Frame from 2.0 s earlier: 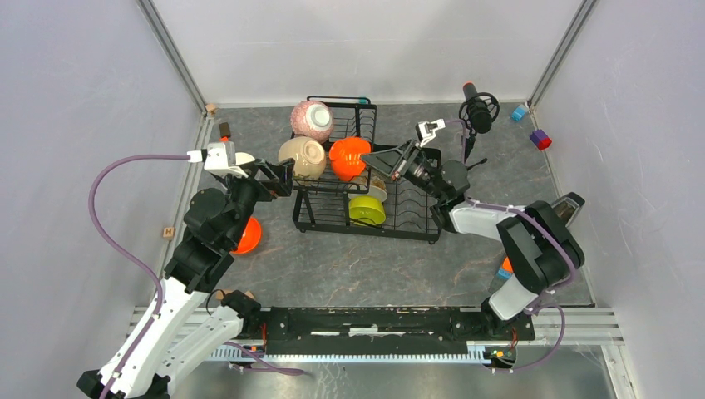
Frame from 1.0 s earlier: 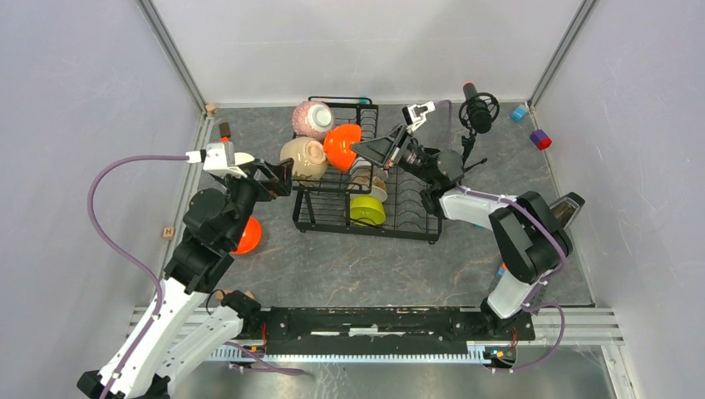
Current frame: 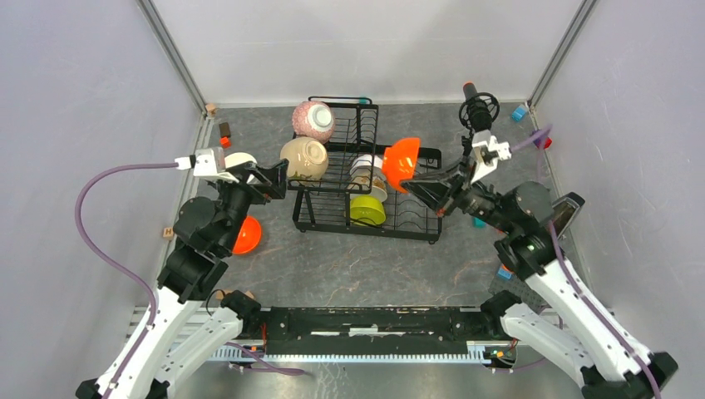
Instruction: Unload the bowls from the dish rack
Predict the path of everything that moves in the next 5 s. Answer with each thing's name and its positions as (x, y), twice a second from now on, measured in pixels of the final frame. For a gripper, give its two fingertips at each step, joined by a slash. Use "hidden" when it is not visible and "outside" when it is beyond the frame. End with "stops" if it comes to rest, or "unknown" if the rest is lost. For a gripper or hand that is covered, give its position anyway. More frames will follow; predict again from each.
orange bowl: (401, 164) (432, 190) (430, 203) (429, 216) (415, 230) (404, 246) (400, 259) (397, 265) stops
robot's right gripper: (403, 178)/(403, 178) (427, 208)/(427, 207) (429, 221)/(429, 221) (424, 233)/(424, 233) (412, 243)/(412, 243) (395, 267)/(395, 267) (393, 283)/(393, 282) (392, 288)/(392, 287) (395, 290)/(395, 290) (394, 293)/(395, 291) (393, 303)/(395, 289)

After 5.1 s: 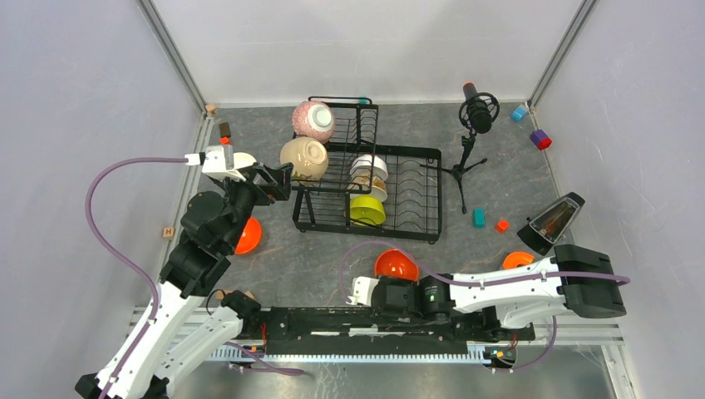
orange bowl: (397, 268) (395, 270) (395, 270) (394, 270) (394, 270) (393, 269) (389, 266) (368, 263) (342, 256) (336, 249) (329, 248)
robot's left gripper: (259, 165)/(291, 163) (256, 166)/(289, 163) (247, 181)/(278, 176) (273, 226)/(301, 220) (277, 248)/(305, 240) (268, 234)/(296, 225) (260, 220)/(289, 213) (291, 222)/(319, 225) (297, 227)/(324, 235) (295, 233)/(321, 241) (303, 236)/(314, 240)
robot's right gripper: (394, 305)/(396, 288) (390, 312)/(396, 283) (377, 277)/(398, 248) (406, 249)/(430, 237) (407, 264)/(424, 255) (405, 269)/(414, 264) (403, 260)/(403, 260) (374, 255)/(374, 255) (353, 237)/(353, 237) (350, 228)/(350, 228) (341, 229)/(341, 229)

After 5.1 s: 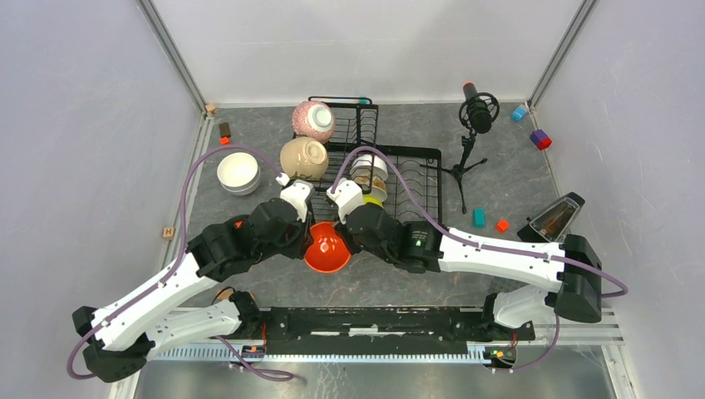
orange bowl: (327, 248) (313, 242) (293, 233) (266, 222) (253, 217) (242, 217) (238, 225) (238, 227) stops
robot's left gripper: (307, 237)/(311, 239) (298, 233)/(298, 233) (270, 223)/(270, 223) (239, 221)/(239, 221) (233, 230)/(233, 230) (224, 237)/(224, 237) (228, 246)/(228, 246) (229, 247)/(230, 243) (228, 248)/(232, 236) stops
robot's right gripper: (339, 229)/(339, 229) (327, 238)/(339, 225) (354, 251)/(371, 223) (372, 273)/(386, 247) (378, 275)/(394, 256) (383, 278)/(399, 260) stops

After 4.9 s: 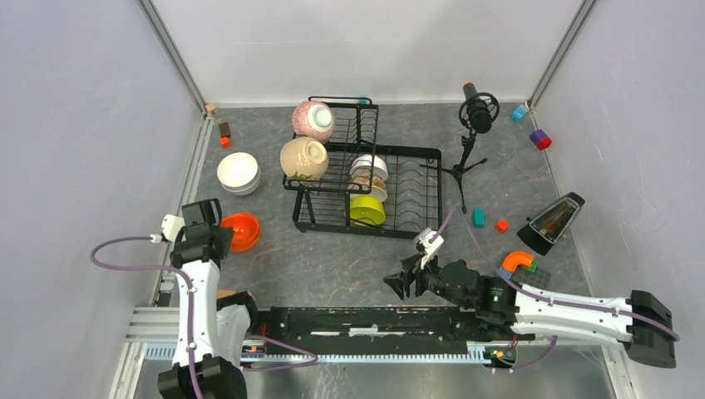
robot's left gripper: (224, 245)/(226, 237) (227, 243)/(228, 241) (230, 243)/(230, 243) (231, 245)/(232, 242) (228, 246)/(231, 234) (229, 243)/(229, 240) (228, 244)/(229, 239) (231, 186)/(247, 166) (226, 157)/(252, 139) (238, 152)/(268, 139) (234, 174)/(264, 161)
robot's right gripper: (384, 278)/(400, 262) (383, 278)/(400, 262) (385, 279)/(401, 263) (385, 279)/(401, 263) (386, 279)/(402, 264) (385, 279)/(401, 264) (388, 279)/(404, 263) (400, 263)/(421, 247) (400, 265)/(420, 248) (396, 253)/(417, 236) (392, 246)/(414, 228)

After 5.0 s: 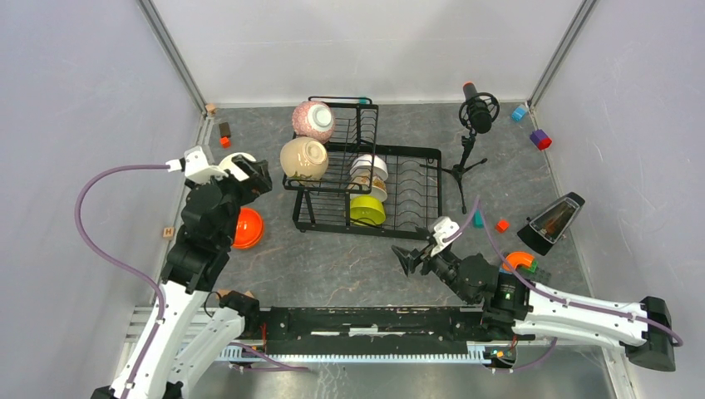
robot's left gripper: (235, 173)/(265, 161) (245, 171)/(275, 161) (248, 169)/(277, 161) (243, 169)/(273, 160) (254, 168)/(283, 162) (263, 167)/(291, 164) (264, 167)/(293, 162) (269, 156)/(294, 149) (272, 166)/(286, 153) (280, 160)/(290, 148) (285, 162)/(293, 151)
robot's right gripper: (392, 245)/(414, 228) (395, 217)/(421, 199) (390, 185)/(420, 168) (418, 115)/(451, 108) (411, 120)/(438, 112) (377, 146)/(396, 134) (367, 163)/(386, 150) (348, 159)/(365, 148) (327, 157)/(343, 149) (324, 154)/(339, 149) (322, 152)/(337, 148)

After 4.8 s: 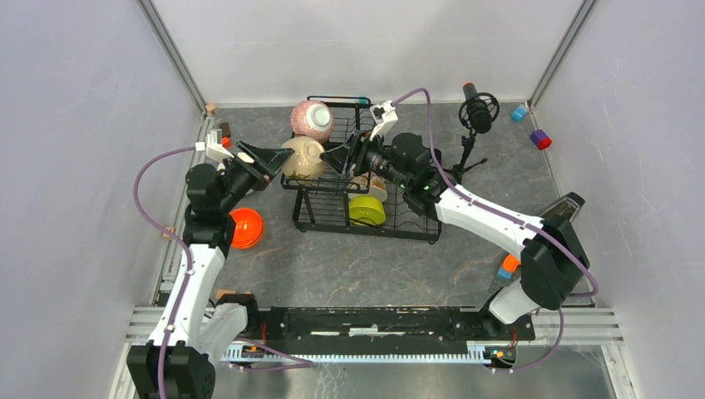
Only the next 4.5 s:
beige patterned bowl: (303, 158) (306, 156) (309, 154) (312, 153) (316, 154) (319, 155) (319, 151) (318, 137) (319, 131) (313, 165)
robot's left gripper: (284, 161)/(292, 150) (289, 159)/(295, 151) (292, 155)/(296, 148) (306, 156)/(309, 151) (312, 154)/(313, 152) (316, 152)/(316, 151) (315, 142)/(315, 142) (313, 130)/(313, 129) (315, 122)/(314, 122) (315, 161)/(316, 161)
robot's right gripper: (323, 153)/(338, 148) (319, 152)/(334, 148) (319, 152)/(333, 148) (322, 151)/(334, 147) (326, 151)/(336, 147) (332, 153)/(342, 148) (351, 153)/(362, 147) (370, 168)/(380, 158) (393, 186)/(405, 173) (419, 206)/(437, 193)

